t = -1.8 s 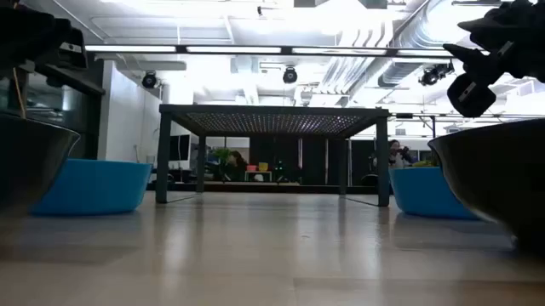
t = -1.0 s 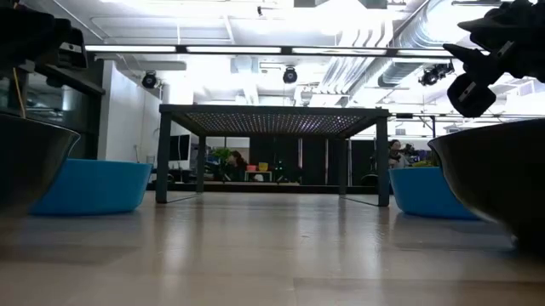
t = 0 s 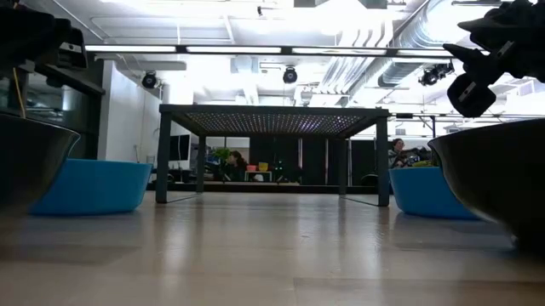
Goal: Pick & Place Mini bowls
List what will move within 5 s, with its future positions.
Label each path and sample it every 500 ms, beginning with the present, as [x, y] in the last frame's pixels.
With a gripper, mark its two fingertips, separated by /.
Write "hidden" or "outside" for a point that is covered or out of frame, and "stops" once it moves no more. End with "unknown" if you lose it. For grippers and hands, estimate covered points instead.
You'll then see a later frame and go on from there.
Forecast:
robot's right gripper: [456, 30]/[445, 47] [456, 30]/[445, 47] [456, 30]/[444, 47] [454, 31]/[443, 48] [465, 55]/[458, 70] [454, 82]/[455, 92] [449, 117]/[459, 124] [461, 143]/[469, 149] [530, 139]/[543, 145] outside outside

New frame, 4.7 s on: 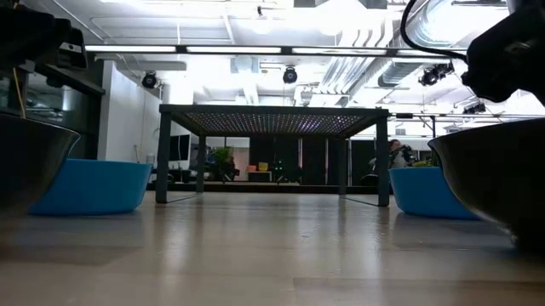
small black bowl: hidden hidden hidden hidden hidden hidden hidden [456, 88] [420, 82] [376, 76] [349, 79]
robot's right gripper: outside outside outside outside outside outside outside [494, 84]/[494, 84] [448, 74]/[448, 74] [406, 73]/[406, 73] [380, 78]/[380, 78]

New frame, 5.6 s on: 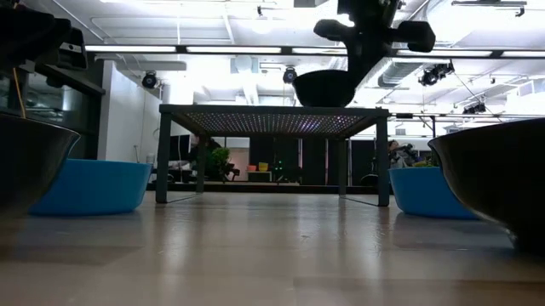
robot's right gripper: [352, 87]/[352, 87] [349, 88]/[349, 88] [347, 89]/[347, 89] [346, 94]/[346, 94] [349, 96]/[347, 96] [352, 97]/[344, 96] [353, 92]/[342, 89] [366, 82]/[357, 79] [412, 70]/[406, 75] [453, 56]/[450, 63] [497, 36]/[495, 43]

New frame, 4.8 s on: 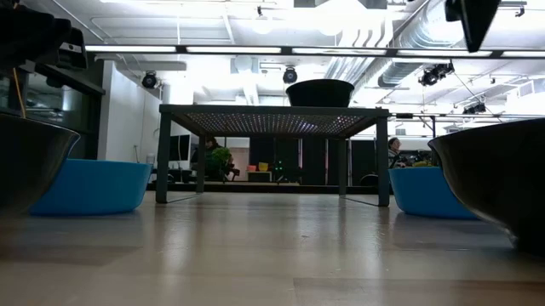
robot's right gripper: [480, 44]/[477, 52] outside outside outside outside outside outside outside outside outside outside

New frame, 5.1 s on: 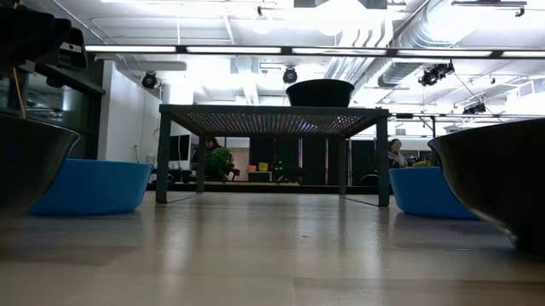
small blue bowl: hidden [526, 49] [449, 30] [379, 32] [350, 26] [306, 27] [287, 18] [277, 27] [261, 45] [249, 56] [227, 44]
robot's left gripper: [67, 19]/[53, 15] [67, 19]/[53, 15] [67, 19]/[53, 14] [76, 24]/[64, 19] [100, 20]/[91, 14] outside outside outside outside outside outside
robot's right gripper: outside outside outside [389, 21]/[389, 21] [368, 9]/[368, 9] [319, 13]/[319, 13] [309, 15]/[309, 15] [299, 25]/[299, 25] [272, 43]/[272, 43] [250, 47]/[250, 47] [218, 14]/[218, 14]

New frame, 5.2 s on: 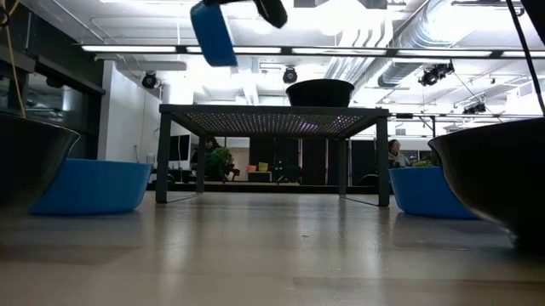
robot's right gripper: [206, 1]/[206, 1] outside outside outside outside outside outside outside outside outside outside

